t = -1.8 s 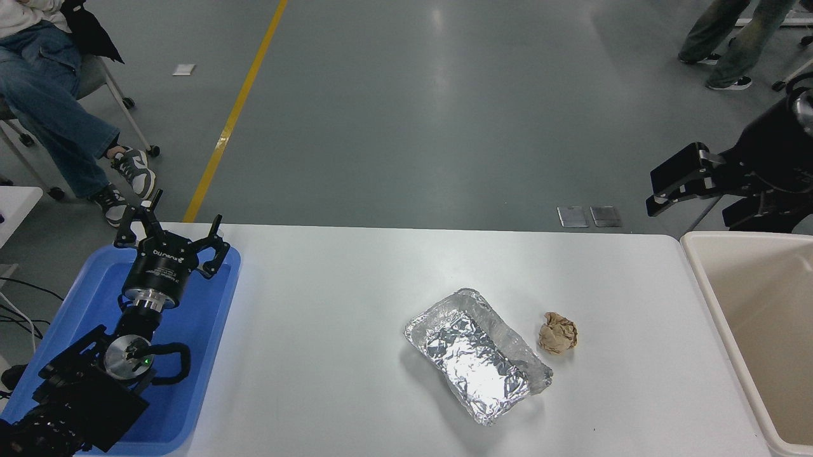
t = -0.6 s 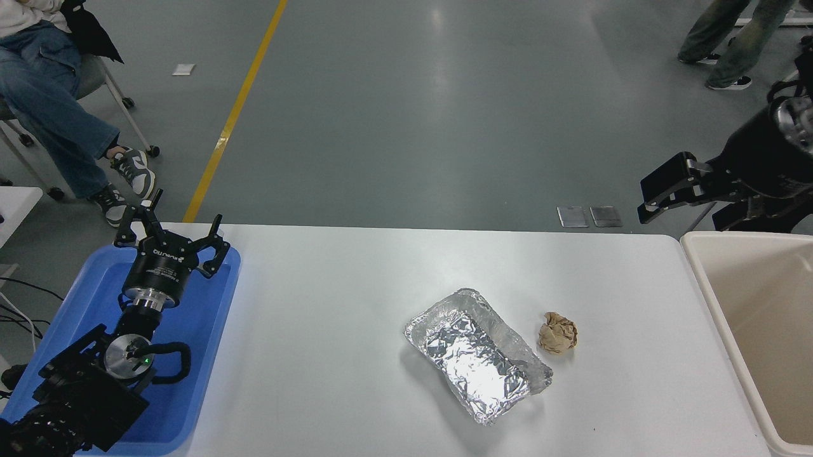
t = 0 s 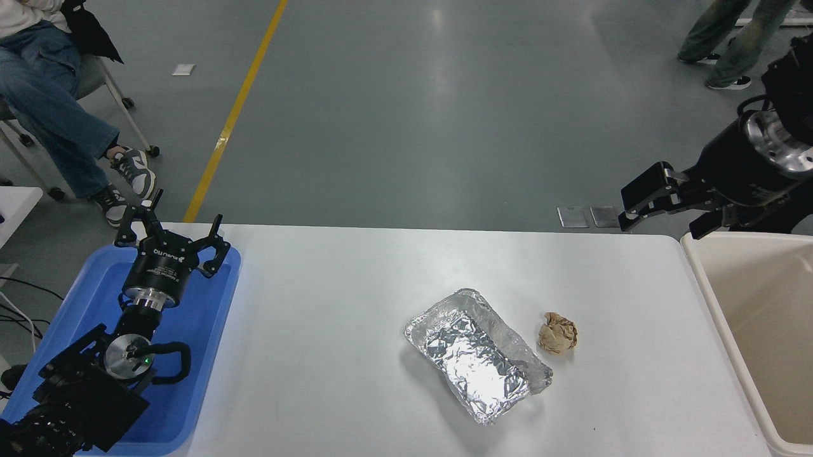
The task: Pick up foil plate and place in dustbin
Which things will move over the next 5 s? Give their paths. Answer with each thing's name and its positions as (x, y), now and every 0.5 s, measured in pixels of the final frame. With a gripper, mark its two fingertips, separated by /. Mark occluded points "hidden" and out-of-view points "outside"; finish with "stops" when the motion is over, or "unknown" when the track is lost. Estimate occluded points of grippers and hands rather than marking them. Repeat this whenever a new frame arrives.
silver foil tray: (478, 355) (478, 355) (478, 355) (478, 355) (478, 355) (478, 355) (478, 355) (475, 354) (468, 350) (475, 318) (514, 241)
robot's right gripper: (628, 222)/(694, 230) (639, 205)/(705, 217) (597, 256)/(658, 256) (526, 296)/(578, 286) (495, 317)/(542, 307) (489, 326)/(532, 320) (484, 337)/(521, 333) (492, 346)/(506, 345) (499, 342)/(499, 342) (501, 300)/(501, 300) (551, 211)/(551, 211)

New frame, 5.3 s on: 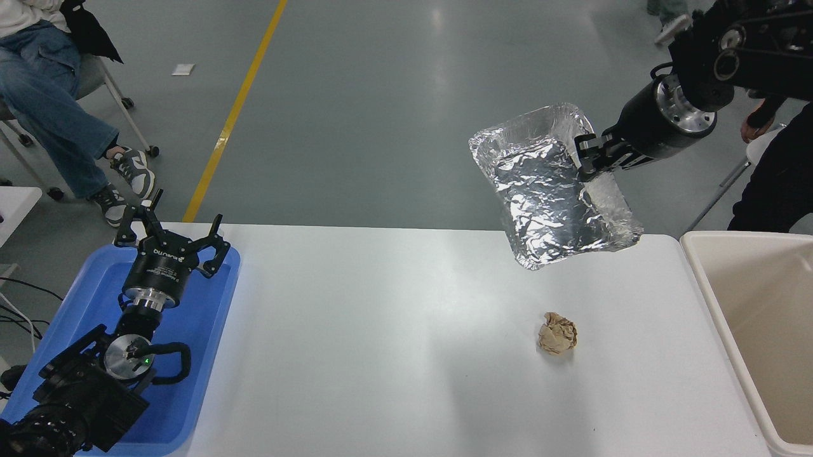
silver foil tray: (554, 187) (567, 173) (622, 166) (751, 163) (805, 240) (805, 316) (794, 346) hidden hidden hidden hidden
robot's right gripper: (586, 175)/(586, 175) (603, 157)/(603, 157) (665, 161)/(665, 161) outside outside outside outside outside (711, 169)/(764, 194) (627, 172)/(685, 185) (623, 227)/(692, 233)

